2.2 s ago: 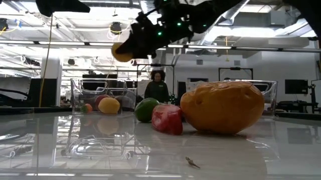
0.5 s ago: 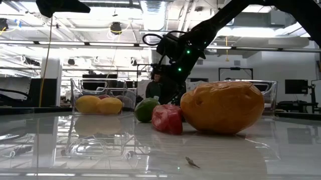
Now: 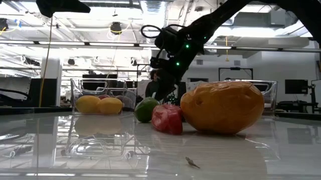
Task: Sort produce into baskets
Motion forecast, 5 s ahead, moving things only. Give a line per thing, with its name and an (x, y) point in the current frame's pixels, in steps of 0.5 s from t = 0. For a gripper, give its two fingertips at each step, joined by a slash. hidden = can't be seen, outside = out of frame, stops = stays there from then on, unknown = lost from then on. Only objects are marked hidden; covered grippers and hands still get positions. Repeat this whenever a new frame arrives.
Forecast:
yellow lemon: (109, 106) (109, 106) (109, 106) (109, 106) (109, 106) (109, 106) (109, 105) (114, 105) (118, 105) stops
light green lime: hidden hidden hidden hidden (156, 94) (127, 63) (108, 84) (109, 100) (111, 107) stops
dark green lime: (148, 110) (148, 110) (148, 110) (148, 110) (148, 110) (148, 110) (148, 110) (148, 110) (149, 102) (153, 81) (156, 60)
robot's left gripper: (90, 10)/outside (90, 10)/outside (90, 10)/outside (90, 10)/outside (90, 10)/outside (90, 10)/outside (90, 10)/outside (90, 10)/outside (90, 10)/outside (89, 13)/outside (96, 23)/(101, 14)
robot's right gripper: (155, 101)/(157, 100) (151, 95)/(155, 94) (160, 107)/(165, 106) (159, 111)/(165, 110) (159, 104)/(163, 103) (120, 59)/(125, 61) (118, 53)/(124, 58) (134, 65)/(135, 72) (147, 85)/(146, 85) (147, 115)/(146, 110) (152, 74)/(152, 72)

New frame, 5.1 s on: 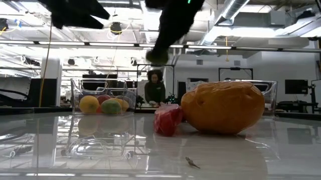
dark green lime: (157, 56) (156, 37) (160, 21) (164, 5) (150, 4) (123, 33) (108, 80) hidden hidden hidden hidden
robot's left gripper: (102, 26)/(108, 18) (134, 40)/(138, 51) (137, 31)/(142, 45) (158, 16)/(167, 18) (130, 13)/(135, 12) (107, 8)/outside (101, 7)/outside (100, 10)/outside (100, 13)/(100, 0) (99, 16)/(100, 4) (99, 16)/(100, 4)
robot's right gripper: (153, 57)/(154, 57) (151, 25)/(151, 35) (152, 24)/(152, 36) outside/(157, 2) outside/(146, 2) (116, 30)/(121, 34) (105, 63)/(114, 66) (139, 64)/(142, 67) (187, 86)/(185, 87) (192, 117)/(190, 113) (185, 88)/(185, 88)

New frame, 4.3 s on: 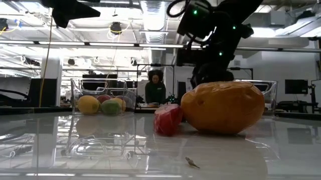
dark purple eggplant: hidden hidden hidden hidden hidden hidden (222, 49) (241, 78) (259, 108) stops
orange-brown potato: (222, 107) (222, 107) (222, 107) (222, 107) (222, 107) (222, 107) (222, 107) (222, 107) (220, 107) (211, 107) (202, 107)
long red chili pepper: (168, 120) (168, 120) (168, 120) (168, 120) (168, 120) (168, 120) (168, 120) (168, 120) (167, 120) (164, 120) (160, 120)
robot's right gripper: (191, 113)/(190, 109) (191, 115)/(190, 112) (200, 52)/(202, 50) (228, 61)/(230, 61) (241, 86)/(229, 83) (244, 116)/(230, 105) (224, 67)/(219, 64) (238, 57)/(239, 51) (224, 34)/(210, 46) (244, 84)/(206, 91) (233, 106)/(211, 108)

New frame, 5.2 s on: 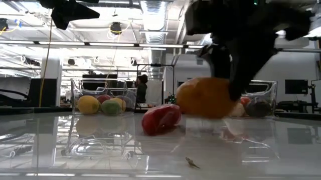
orange-brown potato: (208, 98) (226, 79) (235, 83) (235, 99) stops
long red chili pepper: (161, 119) (161, 119) (161, 119) (161, 119) (160, 119) (156, 116) (174, 87) (211, 66) (218, 74) (216, 88) (214, 102)
robot's left gripper: (99, 15)/(99, 2) (99, 15)/(99, 2) (99, 15)/(99, 2) (99, 15)/(99, 2) (99, 15)/(99, 3) (99, 15)/(99, 3) (99, 15)/(99, 3) (99, 16)/(98, 3) (99, 16)/(98, 3) (99, 16)/(98, 3) (104, 20)/(107, 11)
robot's right gripper: (231, 98)/(216, 98) (236, 57)/(236, 50) (242, 70)/(243, 60) (209, 46)/(191, 53) (178, 102)/(158, 93) (174, 116)/(164, 110) (185, 94)/(180, 91) (218, 59)/(218, 57) (234, 77)/(237, 73) (247, 81)/(255, 78) (249, 90)/(257, 85)

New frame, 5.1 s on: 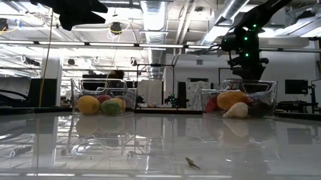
dark purple eggplant: (258, 108) (258, 108) (258, 108) (258, 107) (258, 105) (264, 106) (261, 106) (254, 107) (248, 107) stops
orange-brown potato: (233, 100) (233, 100) (233, 100) (233, 96) (232, 86) (239, 99) (238, 102) (225, 102) (215, 102) stops
long red chili pepper: (213, 105) (213, 105) (213, 105) (212, 102) (210, 93) (210, 102) (208, 111) (200, 111) (193, 111) stops
clear plastic basket: (239, 99) (239, 99) (239, 99) (239, 97) (239, 91) (234, 98) (234, 99) (226, 98) (221, 98) stops
white garlic bulb: (237, 110) (237, 110) (237, 110) (238, 105) (240, 91) (258, 109) (258, 111) (245, 111) (234, 111) stops
robot's left gripper: (105, 21)/(107, 12) (110, 13)/(112, 9) (107, 21)/(108, 21) (107, 23)/(106, 24) (105, 29)/(104, 30) (105, 26)/(105, 27) (106, 25)/(105, 25) (106, 25)/(105, 24) (106, 24)/(105, 24) (106, 24)/(105, 24) (107, 17)/(107, 13)
robot's right gripper: (249, 90)/(256, 85) (256, 94)/(254, 89) (255, 99)/(253, 94) (249, 101)/(248, 96) (255, 110)/(254, 104) (251, 108)/(249, 103) (246, 104)/(246, 99) (232, 103)/(232, 98) (239, 106)/(244, 101) (247, 111)/(251, 107) (223, 72)/(226, 77)

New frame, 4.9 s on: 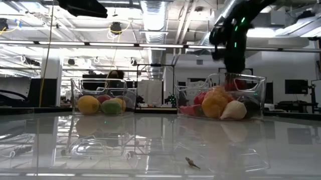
red apple: (234, 84) (181, 42) (124, 46) (106, 84) (103, 96) (104, 98) stops
robot's left gripper: (107, 17)/(107, 14) (112, 13)/(110, 2) (95, 2)/outside (94, 9)/outside (85, 18)/(83, 8) (80, 23)/(77, 15) (77, 30)/(76, 24) (79, 44)/(78, 39) (77, 34)/(76, 29) (72, 29)/(67, 24) (72, 33)/(67, 28)
robot's right gripper: (231, 86)/(235, 87) (179, 35)/(181, 46) (123, 37)/(129, 45) (111, 50)/(119, 57) (149, 34)/(154, 40) (193, 20)/(196, 30) (223, 30)/(224, 41) (238, 43)/(237, 56) (245, 45)/(245, 56) (244, 52)/(246, 62) (244, 52)/(247, 62)

